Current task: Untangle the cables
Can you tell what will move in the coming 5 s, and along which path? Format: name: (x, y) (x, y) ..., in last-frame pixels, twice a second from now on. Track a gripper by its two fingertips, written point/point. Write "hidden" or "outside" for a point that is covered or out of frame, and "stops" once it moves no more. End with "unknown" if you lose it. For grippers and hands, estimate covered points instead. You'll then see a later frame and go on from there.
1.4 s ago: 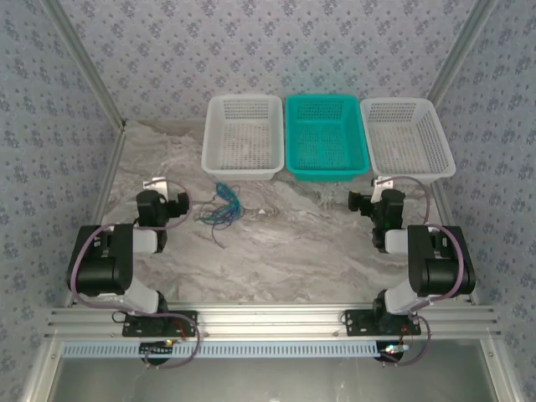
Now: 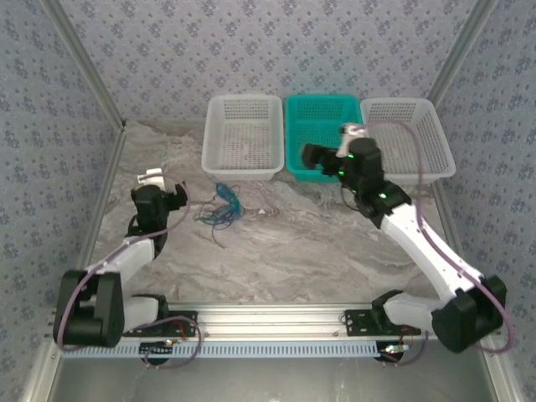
purple cable: (223, 209) (223, 209) (223, 209) (223, 209) (222, 207) (223, 205) (226, 203) (229, 201) (234, 199) (241, 197) (249, 195)
purple cable: (221, 217) (221, 217) (221, 217) (221, 217) (221, 215) (221, 214) (221, 217) (220, 220) (218, 222) (205, 223) (192, 224)
purple cable: (223, 211) (223, 211) (223, 211) (223, 211) (221, 210) (220, 209) (222, 212) (223, 215) (221, 218) (207, 220) (193, 222)
blue cable: (224, 207) (224, 207) (224, 207) (223, 207) (222, 206) (221, 206) (223, 209) (225, 213) (223, 216) (209, 217) (195, 218)
green cable: (224, 209) (224, 209) (224, 209) (223, 208) (222, 207) (221, 207) (222, 209) (224, 212) (223, 215) (210, 216) (197, 217)
robot's left gripper: (147, 187)/(177, 182) (180, 192)/(203, 186) (196, 212)/(205, 209) (202, 206)/(203, 205) (218, 200)/(218, 200) (210, 194)/(221, 192) (189, 206)/(211, 196) (199, 225)/(213, 217) (198, 218)/(198, 218) (172, 224)/(173, 223) (159, 227)/(159, 226)
robot's right gripper: (308, 147)/(337, 151) (235, 196)/(261, 193) (230, 208)/(255, 207) (234, 214)/(258, 205) (220, 216)/(234, 194) (222, 201)/(222, 201) (230, 180)/(230, 180) (231, 170)/(231, 169) (253, 153)/(253, 153) (321, 136)/(321, 136) (369, 136)/(369, 136)

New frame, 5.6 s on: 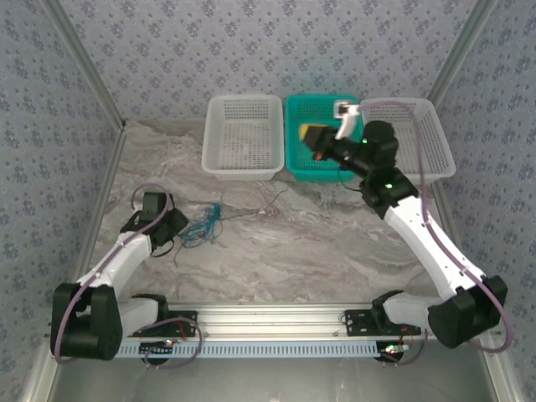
purple cable: (247, 205) (255, 197) (255, 193) (258, 192) (278, 200) (283, 202) (280, 202) (278, 200) (281, 198) (306, 201) (308, 223)
purple cable: (198, 232) (195, 230) (190, 235) (187, 238) (200, 237) (219, 239) (219, 239) (211, 237) (193, 235) (180, 222) (184, 236)
purple cable: (199, 229) (196, 229) (189, 233) (184, 237) (194, 236) (214, 237) (213, 237) (207, 236) (189, 233) (178, 222) (177, 234)
blue cable: (202, 228) (198, 228) (191, 234) (187, 238) (199, 234) (219, 234) (219, 235) (212, 237) (193, 234) (178, 230) (176, 239)
green cable: (205, 224) (201, 225) (192, 231) (186, 235) (200, 230) (222, 230) (221, 231) (214, 233) (192, 232) (181, 227) (179, 234)
robot's left gripper: (166, 232)/(179, 220) (189, 208)/(211, 201) (204, 219)/(205, 219) (179, 222)/(179, 222) (169, 229)/(169, 229) (198, 211)/(214, 205) (216, 216)/(234, 211) (226, 217)/(230, 216) (186, 213)/(186, 212) (158, 216)/(158, 216) (162, 213)/(163, 213)
robot's right gripper: (304, 127)/(304, 127) (273, 142)/(274, 142) (275, 143)/(275, 143) (354, 143)/(354, 143) (405, 154)/(406, 154) (337, 135)/(337, 135) (325, 134)/(325, 134) (327, 134)/(327, 134) (405, 147)/(405, 147) (449, 177)/(449, 177) (431, 159)/(431, 159)

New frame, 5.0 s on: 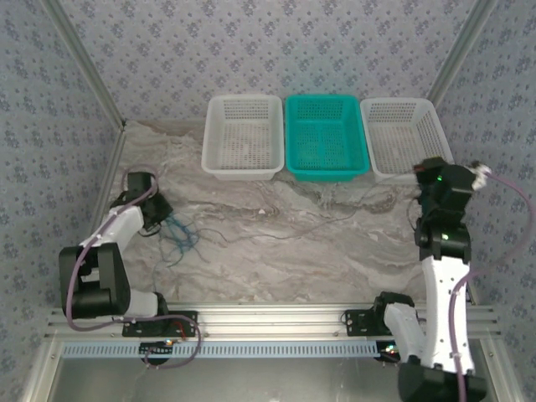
purple cable: (308, 223) (282, 226) (255, 233) (245, 231) (246, 231) (268, 220) (279, 187) (270, 165) (254, 152) stops
purple cable: (184, 236) (198, 234) (199, 234) (199, 234) (198, 235) (191, 237) (200, 239) (209, 240) (217, 240) (221, 238) (226, 236)
purple cable: (177, 234) (193, 229) (193, 229) (193, 229) (191, 229) (183, 232) (191, 233) (200, 234) (209, 234) (214, 231) (218, 227)
blue cable: (176, 239) (189, 238) (189, 238) (189, 238) (188, 238) (180, 240) (188, 240) (197, 239) (207, 238) (211, 236) (215, 233)
green cable: (179, 234) (195, 230) (195, 230) (195, 230) (194, 231) (186, 233) (195, 233) (205, 234) (214, 234) (218, 230) (222, 227)
robot's left gripper: (161, 214)/(162, 213) (182, 201)/(182, 201) (185, 201)/(185, 201) (185, 202)/(185, 202) (185, 203)/(185, 203) (171, 208)/(171, 208) (172, 212)/(172, 212) (203, 208)/(203, 207) (203, 211)/(203, 211) (214, 206)/(214, 206) (221, 201)/(222, 201)
robot's right gripper: (433, 160)/(433, 160) (301, 160)/(301, 160) (246, 220)/(247, 219) (231, 241)/(235, 224) (229, 241)/(230, 236) (264, 207)/(265, 206) (298, 175)/(298, 175) (261, 88)/(261, 88) (241, 115)/(265, 113) (250, 149)/(270, 146) (226, 218)/(239, 214)

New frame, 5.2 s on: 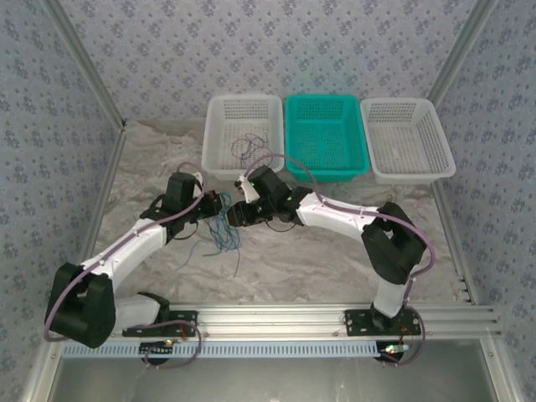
purple cable: (228, 235) (232, 234) (235, 235) (230, 239) (227, 242) (228, 242) (231, 238) (242, 223) (258, 207) (267, 173) (261, 117)
purple cable: (220, 226) (223, 225) (224, 225) (219, 229) (216, 233) (218, 234) (220, 233) (217, 228) (206, 227) stops
blue cable: (217, 232) (219, 232) (219, 232) (215, 236) (213, 239) (216, 240) (217, 239) (216, 234) (209, 233) stops
green cable: (224, 225) (225, 224) (226, 225) (222, 230) (219, 234) (221, 234) (222, 233) (219, 229) (210, 229) (203, 231) (206, 231)
robot's left gripper: (219, 201)/(220, 201) (212, 204)/(212, 204) (197, 206)/(197, 206) (200, 212)/(200, 212) (211, 211)/(212, 211) (203, 211)/(214, 207) (211, 225)/(220, 222) (215, 221)/(216, 221) (197, 223)/(197, 223) (190, 225)/(191, 225) (188, 215)/(203, 209)
robot's right gripper: (228, 220)/(234, 219) (250, 209)/(250, 209) (300, 186)/(300, 187) (259, 199)/(272, 196) (234, 223)/(238, 220) (237, 213)/(237, 213) (234, 211)/(234, 211) (243, 206)/(243, 206) (307, 177)/(307, 177) (359, 155)/(359, 156) (294, 83)/(295, 83)

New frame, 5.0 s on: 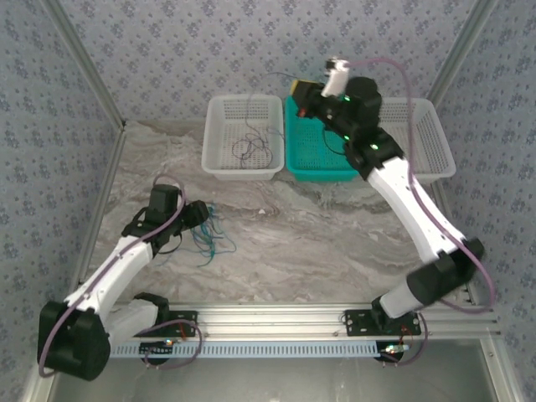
purple cable: (261, 117) (247, 140) (245, 147) stops
purple cable: (204, 228) (204, 228) (204, 228) (204, 228) (204, 228) (212, 225) (228, 220) (245, 221) (248, 217) stops
blue cable: (206, 234) (206, 234) (204, 234) (204, 234) (204, 235) (211, 235) (228, 231) (245, 230) (251, 225) stops
green cable: (206, 231) (206, 231) (206, 231) (206, 231) (207, 232) (216, 228) (235, 222) (251, 223) (254, 217) (251, 212) (250, 213)
robot's left gripper: (189, 215)/(203, 209) (182, 223)/(201, 215) (170, 220)/(187, 209) (183, 212)/(191, 206) (191, 214)/(200, 205) (196, 213)/(196, 213) (184, 209)/(184, 208) (192, 198)/(198, 193) (214, 210)/(222, 201) (219, 197)/(225, 189) (223, 198)/(227, 193)
robot's right gripper: (296, 83)/(296, 83) (247, 109)/(261, 108) (258, 120)/(277, 115) (232, 205)/(248, 199) (206, 227)/(224, 218) (218, 228)/(220, 227) (248, 218)/(249, 218) (266, 226)/(267, 226) (254, 213)/(254, 213) (252, 212)/(252, 212) (248, 211)/(249, 211)

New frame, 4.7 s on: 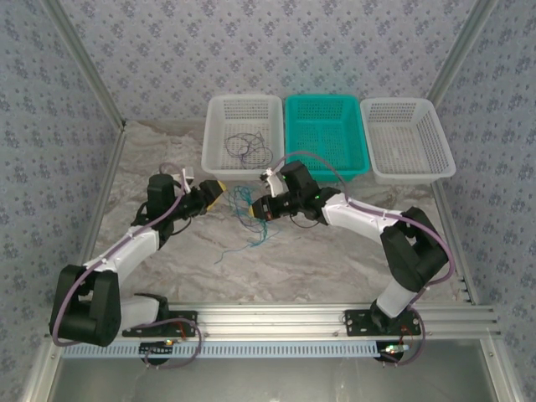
purple cable: (245, 214) (245, 216) (246, 211) (234, 214) (225, 202) (211, 172) (206, 124) (227, 103) (239, 139) (240, 147) (240, 147)
blue cable: (249, 222) (250, 223) (253, 223) (236, 231) (234, 230) (235, 228) (241, 230) (248, 237) (248, 237) (247, 236) (240, 234)
green cable: (250, 212) (250, 214) (259, 212) (240, 224) (235, 220) (235, 216) (243, 216) (257, 220) (258, 220) (256, 210) (251, 194)
robot's left gripper: (219, 196)/(225, 187) (226, 196)/(226, 196) (224, 200)/(224, 200) (208, 178)/(208, 178) (204, 167)/(204, 167) (176, 130)/(176, 130) (174, 70)/(174, 70) (195, 46)/(196, 46) (211, 106)/(229, 96) (201, 160)/(221, 159) (213, 204)/(230, 203)
robot's right gripper: (251, 211)/(251, 211) (248, 211)/(249, 211) (258, 213)/(264, 212) (275, 223)/(286, 223) (230, 210)/(245, 205) (238, 217)/(247, 213) (269, 227)/(269, 227) (281, 233)/(282, 233) (283, 234)/(283, 234) (272, 222)/(272, 222) (264, 213)/(264, 213)

